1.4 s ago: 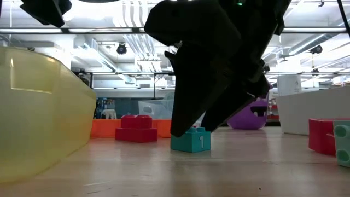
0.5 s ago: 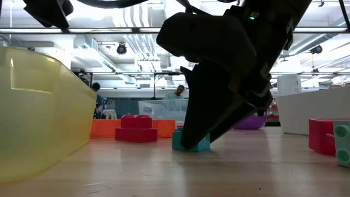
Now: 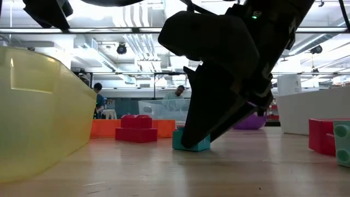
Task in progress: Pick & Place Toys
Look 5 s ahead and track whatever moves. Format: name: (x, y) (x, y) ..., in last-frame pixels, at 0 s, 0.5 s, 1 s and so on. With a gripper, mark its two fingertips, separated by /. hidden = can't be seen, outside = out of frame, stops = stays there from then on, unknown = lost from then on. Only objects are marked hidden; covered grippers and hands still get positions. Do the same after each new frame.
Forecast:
teal toy block with number 1: (191, 140) hidden hidden hidden hidden hidden (73, 2) hidden hidden hidden hidden
robot's left gripper: (67, 28)/outside (86, 19)/outside outside outside outside outside outside (41, 20)/(38, 7) outside outside outside
robot's right gripper: (189, 153)/(200, 151) (171, 104)/(180, 102) outside/(148, 0) outside outside outside outside (146, 11)/(170, 26) (148, 15)/(173, 32) (151, 15)/(175, 33) (151, 16)/(175, 33)

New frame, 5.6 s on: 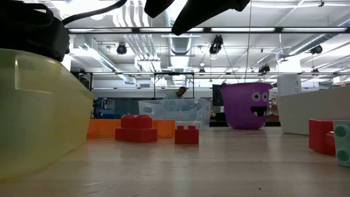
robot's left gripper: outside outside outside (34, 64)/(45, 58) (94, 79)/(98, 74) (102, 89)/(99, 90) (91, 102)/(81, 104) (97, 98)/(86, 104) (99, 99)/(87, 104) (104, 103)/(92, 111) (102, 106)/(92, 115)
robot's right gripper: (152, 16)/(175, 33) (152, 16)/(175, 33) (152, 16)/(176, 34) (150, 11)/(174, 31) (173, 28)/(187, 40) (176, 41)/(187, 46) (185, 47)/(192, 49) (191, 52)/(195, 51) (190, 52)/(195, 52) (187, 49)/(193, 50) (187, 50)/(193, 50)

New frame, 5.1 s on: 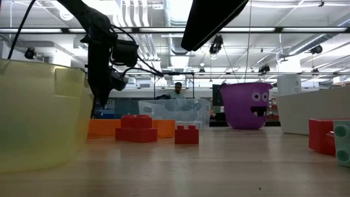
robot's left gripper: (103, 106)/(91, 115) (106, 106)/(92, 115) (106, 114)/(90, 118) (107, 121)/(91, 126) (100, 126)/(83, 130) (99, 127)/(86, 132) (98, 128)/(86, 131) (96, 128)/(86, 131) (100, 119)/(96, 120) (103, 108)/(103, 108) (92, 108)/(100, 109)
robot's right gripper: (187, 49)/(193, 50) (187, 49)/(193, 50) (189, 50)/(194, 51) (189, 50)/(194, 51) (190, 50)/(195, 51) (190, 49)/(194, 50) (190, 49)/(194, 50) (191, 49)/(195, 51) (192, 49)/(195, 50) (200, 16)/(208, 26) (200, 16)/(208, 26)

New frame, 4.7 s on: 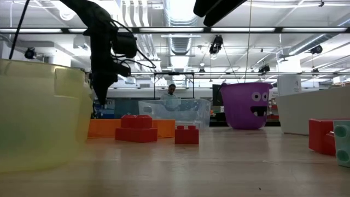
robot's left gripper: (102, 103)/(102, 104) (83, 111)/(98, 112) (85, 111)/(96, 112) (96, 112)/(93, 114) (102, 114)/(91, 122) (109, 118)/(98, 126) (107, 121)/(99, 128) (101, 123)/(94, 125) (96, 125)/(82, 129) (95, 125)/(78, 129) (98, 129)/(82, 132)
robot's right gripper: (200, 16)/(208, 26) (203, 14)/(210, 24) (203, 13)/(210, 24) (203, 13)/(209, 23) (203, 13)/(209, 23) (205, 15)/(210, 24) (206, 16)/(210, 25) (203, 13)/(208, 23) (204, 10)/(208, 21) (207, 10)/(210, 22) (207, 10)/(210, 22)

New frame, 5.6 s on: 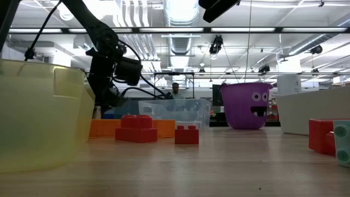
plain wooden block: (89, 118) hidden (101, 90) (118, 62) (133, 50) (156, 55) (166, 74) (176, 94) (181, 104) (182, 106) (183, 107)
robot's left gripper: (92, 129)/(85, 131) (83, 127)/(81, 127) (106, 99)/(106, 99) (132, 61)/(132, 60) (144, 51)/(145, 50) (167, 52)/(168, 51) (183, 81)/(184, 80) (190, 96)/(191, 95) (194, 99)/(195, 99) (194, 103)/(195, 102) (192, 105)/(193, 104)
robot's right gripper: (205, 8)/(208, 21) (204, 7)/(207, 20) outside/(205, 16) (209, 4)/(222, 13) (230, 18)/(243, 21) (243, 23)/(258, 24) (246, 27)/(259, 27) (249, 32)/(261, 30) stops

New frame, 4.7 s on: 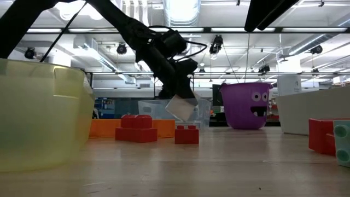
plain wooden block: (183, 106) (184, 108) (186, 110) (186, 110) (186, 110) (186, 111) (186, 112) (186, 115) (189, 120) stops
robot's left gripper: (192, 105)/(194, 104) (191, 106)/(193, 104) (188, 109)/(193, 105) (186, 110)/(190, 107) (183, 112)/(189, 108) (181, 113)/(190, 108) (180, 111)/(189, 106) (175, 109)/(184, 105) (175, 103)/(182, 100) (159, 83)/(160, 82) (114, 66)/(114, 64)
robot's right gripper: (250, 32)/(261, 30) (249, 32)/(260, 30) (250, 32)/(260, 30) (251, 33)/(261, 31) (251, 33)/(261, 31) (251, 33)/(261, 31) (250, 33)/(260, 31) (250, 32)/(260, 31) (250, 32)/(260, 31) (249, 32)/(259, 31) (244, 35)/(253, 32)

